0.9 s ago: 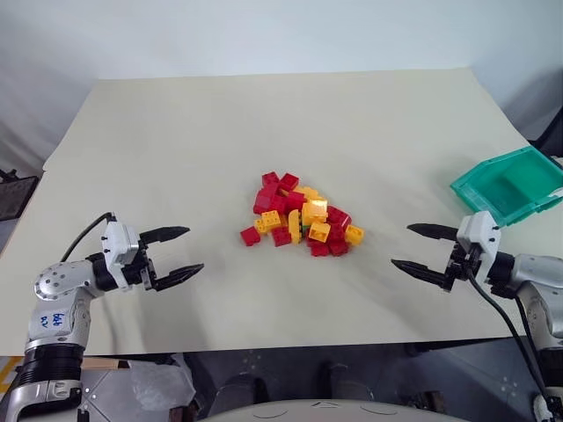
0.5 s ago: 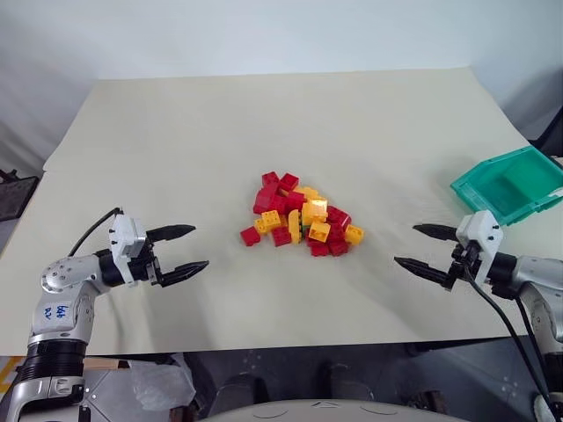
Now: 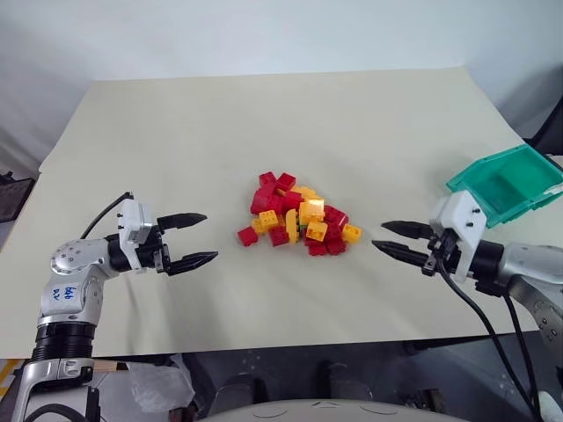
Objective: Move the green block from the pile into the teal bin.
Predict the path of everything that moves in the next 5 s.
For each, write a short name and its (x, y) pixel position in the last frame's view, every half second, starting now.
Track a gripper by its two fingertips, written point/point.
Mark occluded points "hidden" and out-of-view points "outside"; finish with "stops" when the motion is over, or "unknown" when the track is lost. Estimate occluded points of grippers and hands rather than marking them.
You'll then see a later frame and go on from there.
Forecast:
green block: (304, 226) (304, 226) (306, 224) (303, 224) (302, 223) (304, 223) (302, 226) (305, 228) (326, 197) (427, 134) hidden
yellow stepped block: (312, 211) (312, 204) (323, 188) (328, 174) (335, 168) (336, 170) (333, 170) (333, 170) (336, 172) (336, 172) (332, 171)
small yellow block: (317, 230) hidden hidden hidden hidden (370, 208) stops
small yellow block: (351, 234) hidden hidden hidden (364, 234) (365, 234) (363, 234) (364, 234) (367, 234) (367, 234) (362, 232)
left gripper: (208, 217)/(218, 253) (215, 215)/(225, 253) (221, 213)/(231, 252) (224, 210)/(233, 249) (226, 209)/(235, 248) (225, 212)/(236, 250) (224, 213)/(236, 251) (223, 212)/(236, 250) (233, 206)/(247, 244) (284, 191)/(296, 235) (338, 175)/(349, 219)
right gripper: (381, 225)/(371, 242) (330, 220)/(325, 231) (311, 211)/(313, 230) (315, 209)/(313, 231) (310, 209)/(311, 233) (306, 208)/(308, 235) (302, 215)/(308, 244) (301, 219)/(300, 239) (322, 187)/(316, 207) (425, 126)/(409, 136) (509, 141)/(508, 158)

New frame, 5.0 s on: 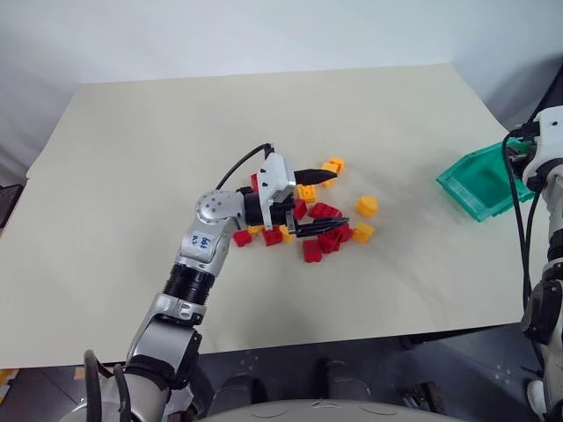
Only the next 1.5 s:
left gripper: (338, 175)/(349, 219) (294, 188)/(307, 229) (250, 201)/(265, 239) (208, 213)/(225, 247)
right gripper: (509, 141)/(508, 158) (464, 167)/(461, 193) (419, 193)/(415, 227) (387, 207)/(384, 247)

